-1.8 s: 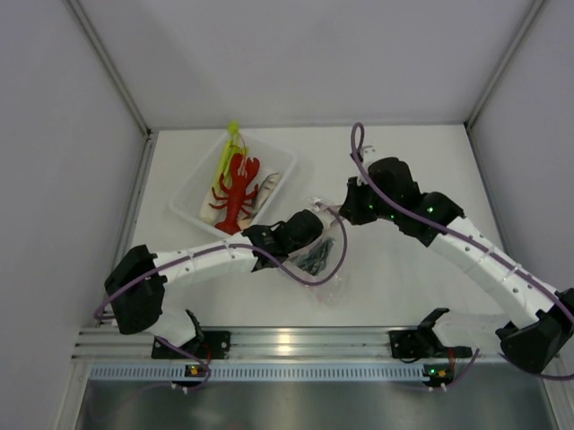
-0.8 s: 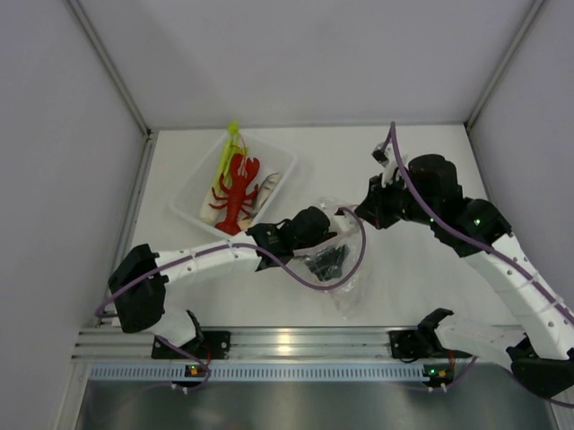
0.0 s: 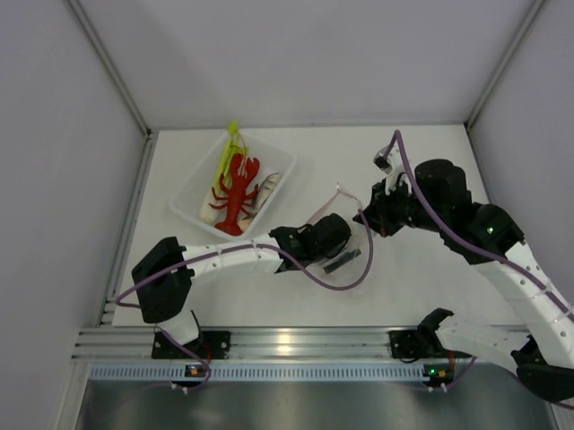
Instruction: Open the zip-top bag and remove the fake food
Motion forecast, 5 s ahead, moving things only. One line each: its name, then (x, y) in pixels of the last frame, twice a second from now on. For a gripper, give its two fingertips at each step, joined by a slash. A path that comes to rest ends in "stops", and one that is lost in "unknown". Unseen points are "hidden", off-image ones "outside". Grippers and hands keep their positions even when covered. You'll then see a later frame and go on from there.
clear zip-top bag: (338, 244) (335, 250) (332, 252) (325, 245) (319, 240) (312, 239) (308, 233) (307, 199) (310, 200) (305, 203) (303, 206)
robot's left gripper: (332, 246)/(340, 261) (326, 244)/(334, 259) (312, 231)/(323, 244) (308, 233)/(320, 245) (311, 234)/(325, 243) (311, 234)/(325, 242) (316, 237)/(328, 246) (321, 193)/(337, 199) (321, 193)/(337, 197) (314, 195)/(331, 196) (306, 196)/(323, 193)
robot's right gripper: (357, 217)/(357, 217) (366, 215)/(366, 214) (366, 215)/(366, 215) (357, 212)/(357, 212) (348, 203)/(348, 203) (335, 200)/(335, 199) (328, 204)/(328, 204) (337, 230)/(337, 230) (340, 235)/(340, 234) (326, 228)/(335, 227) (320, 237)/(328, 235)

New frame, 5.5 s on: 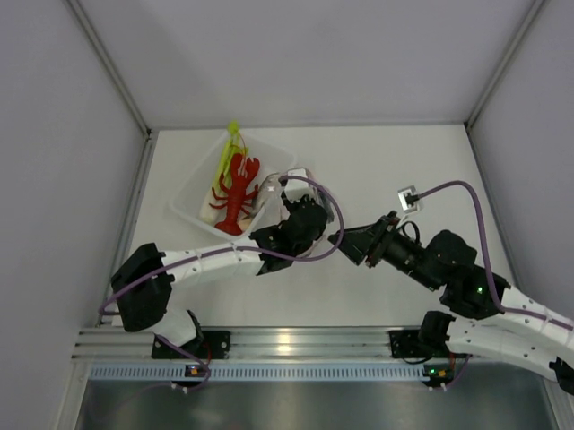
clear zip-top bag: (303, 208) (312, 210) (310, 210) (306, 207) (303, 204) (301, 204) (298, 208) (297, 208) (297, 208) (311, 210) (338, 215)
robot's right gripper: (329, 236)/(335, 232) (323, 236)/(330, 232) (320, 234)/(322, 233) (322, 236)/(323, 235) (321, 258)/(321, 258) (324, 241)/(327, 240) (312, 243)/(317, 242) (309, 239)/(314, 239) (308, 239)/(313, 239) (316, 239)/(320, 240) (318, 239)/(323, 240)

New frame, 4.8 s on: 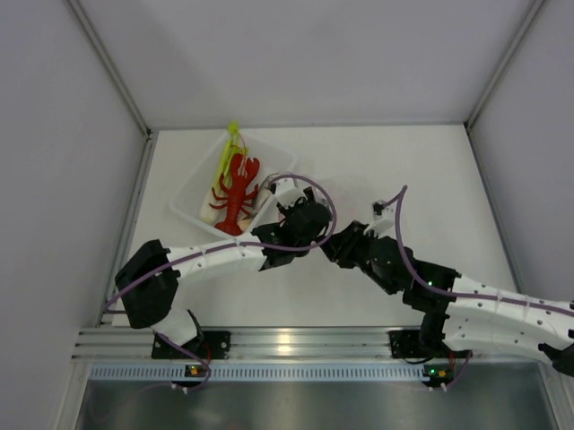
clear zip-top bag: (330, 211) (353, 223) (375, 225) stops
robot's left gripper: (310, 208)/(325, 202) (312, 210)/(327, 204) (314, 212)/(329, 207) (306, 219)/(321, 214) (257, 198)/(273, 194) (226, 192)/(241, 186) (223, 188)/(251, 178) (207, 178)/(237, 169) (187, 211)/(219, 207) (184, 230)/(216, 229) (177, 231)/(210, 229)
robot's right gripper: (318, 238)/(323, 239) (327, 229)/(333, 230) (345, 217)/(353, 217) (353, 223)/(361, 222) (369, 226)/(383, 226) (381, 231)/(400, 230) (380, 238)/(413, 238) (388, 238)/(423, 237) (395, 235)/(431, 234) (405, 233)/(442, 234) (411, 232)/(449, 233)

